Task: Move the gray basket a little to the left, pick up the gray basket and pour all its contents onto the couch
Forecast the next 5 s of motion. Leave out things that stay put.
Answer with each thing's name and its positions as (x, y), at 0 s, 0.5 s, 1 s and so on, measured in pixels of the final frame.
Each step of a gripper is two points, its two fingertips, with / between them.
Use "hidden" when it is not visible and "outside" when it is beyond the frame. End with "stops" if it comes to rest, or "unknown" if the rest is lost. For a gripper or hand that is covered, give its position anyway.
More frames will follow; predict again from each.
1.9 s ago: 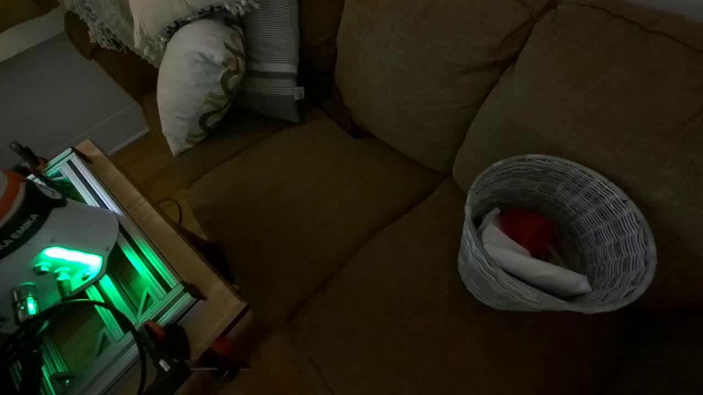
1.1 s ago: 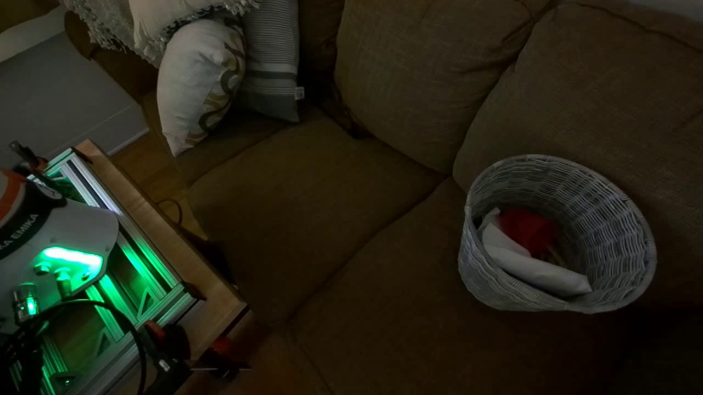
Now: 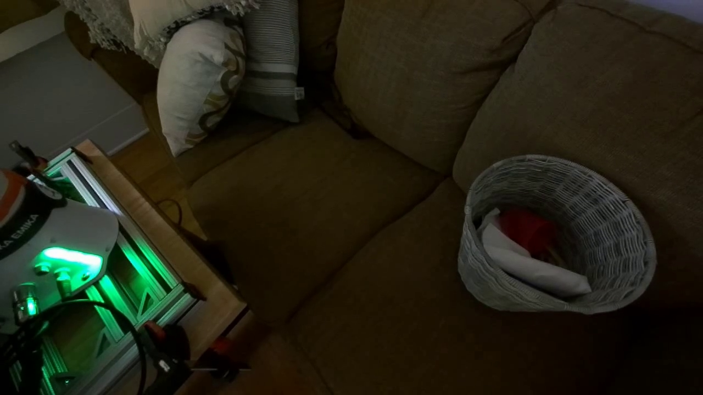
gripper: outside outside (424, 0)/outside (524, 75)/(450, 50) (520, 190)/(461, 165) (523, 188)/(466, 167) (518, 157)/(465, 145) (485, 164)/(439, 155) (487, 179)/(442, 169) (490, 167)/(444, 158) (527, 187)/(477, 173)

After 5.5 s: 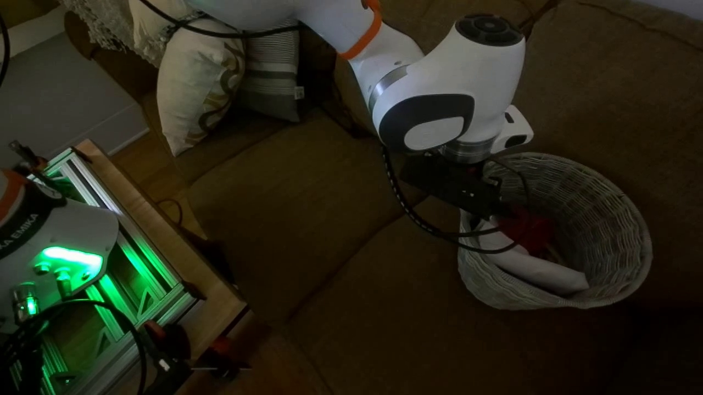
gray wicker basket: (555, 230) (555, 230) (557, 230) (499, 187) (428, 157) (391, 153) (400, 154) stops
red cup: (525, 232) (525, 231) (526, 230) (474, 187) (414, 156) (381, 152) stops
white cloth: (527, 260) (527, 260) (529, 260) (484, 213) (427, 176) (393, 171) (398, 174) (397, 173) (397, 173) (397, 173) (398, 168)
gripper: (472, 210)/(434, 193) (472, 210)/(456, 203) (474, 208)/(469, 206) (440, 174)/(435, 173) (372, 138)/(367, 138) (351, 95)/(319, 100) (444, 138)/(391, 132) (462, 191)/(422, 169) (443, 204)/(417, 174) (447, 194)/(435, 178) (442, 183)/(438, 178)

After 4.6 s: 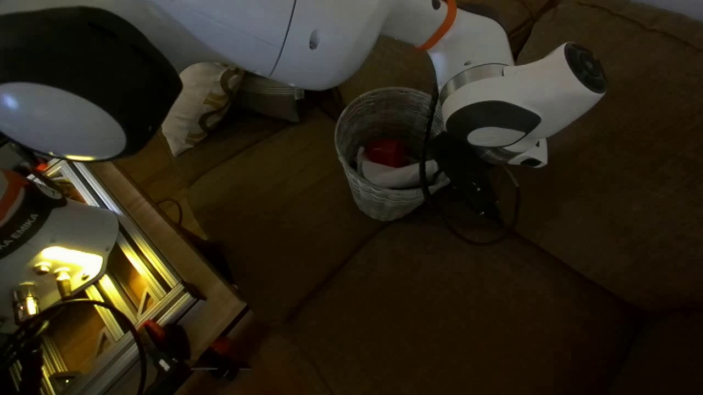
gray wicker basket: (399, 154) (400, 149) (425, 147) (452, 151) (440, 157) (429, 164) (425, 166) stops
red cup: (384, 155) (389, 149) (411, 147) (433, 150) (426, 156) (418, 162) stops
white cloth: (397, 173) (401, 166) (431, 155) (467, 146) hidden hidden hidden hidden hidden hidden hidden
gripper: (446, 190)/(437, 178) (442, 182)/(438, 177) (487, 141)/(481, 139) (591, 49)/(583, 50) outside outside/(608, 106) (488, 141)/(435, 133) (474, 119)/(428, 116) (476, 121)/(429, 117) (478, 124)/(436, 115) (466, 142)/(432, 130)

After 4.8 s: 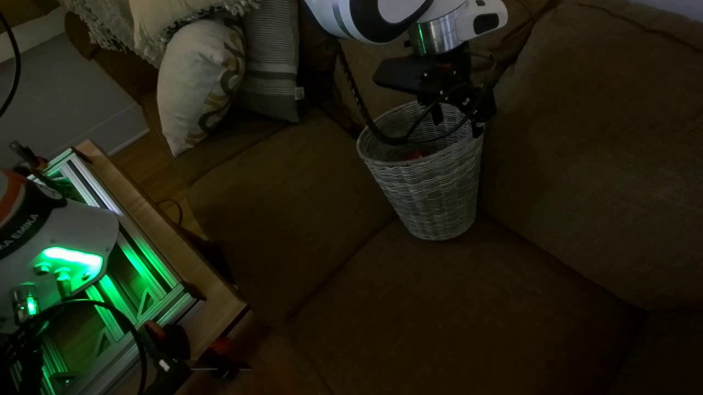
gripper: (478, 135)/(441, 124) (472, 152)/(441, 138) (481, 167)/(452, 153) (479, 163)/(468, 158) (470, 159)/(464, 158) (479, 143)/(464, 140) (471, 137)/(465, 136) (476, 149)/(448, 144) (479, 152)/(441, 142) (473, 157)/(459, 152) (468, 155)/(463, 153)

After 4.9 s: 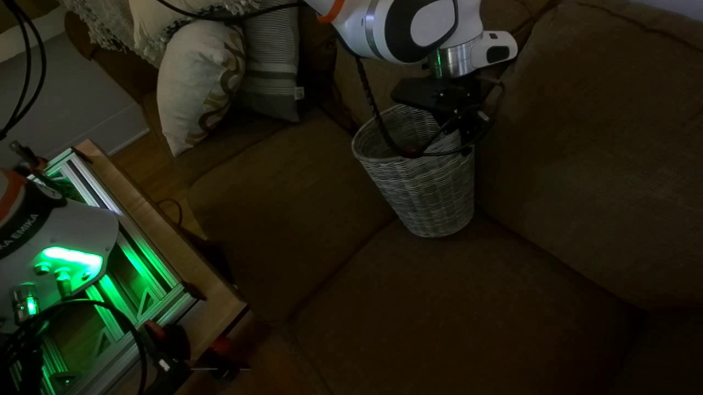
gray wicker basket: (417, 168) (432, 162) (511, 148) (585, 87) (593, 53) (576, 29) (542, 11) (529, 21) (529, 44) (519, 24) (492, 12)
red cup: (409, 163) hidden hidden hidden hidden hidden hidden hidden hidden hidden (423, 183)
purple booklet: hidden hidden hidden hidden hidden hidden hidden hidden hidden (367, 143) (332, 162)
gripper: (468, 155)/(463, 153) (481, 144)/(476, 143) (571, 100)/(563, 100) outside outside outside outside outside outside outside outside

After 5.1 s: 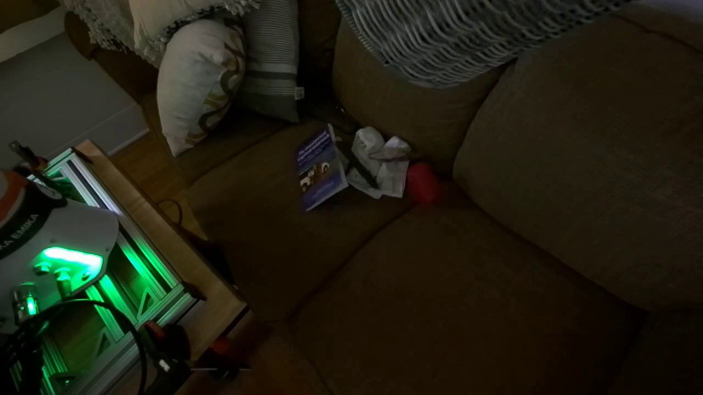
gray wicker basket: (483, 11) (519, 8) (553, 13) (541, 66) (456, 139) (400, 186) (386, 204) (358, 234) (347, 258) (343, 267) (332, 284)
red cup: (423, 183) (439, 184) (431, 176) (431, 176) hidden hidden hidden hidden hidden hidden hidden
purple booklet: (321, 168) (302, 168) (302, 169) (302, 169) (302, 169) (302, 169) (302, 169) (302, 169) hidden (302, 169) (302, 169)
small black oblong object: (358, 166) (295, 155) (295, 155) (295, 155) hidden hidden hidden (295, 155) hidden hidden hidden
gripper: outside outside outside outside (472, 39)/(464, 46) (465, 109)/(456, 113) (449, 123)/(442, 126) (421, 219)/(414, 218) (430, 273)/(423, 269) (432, 284)/(424, 281) (416, 293)/(410, 291)

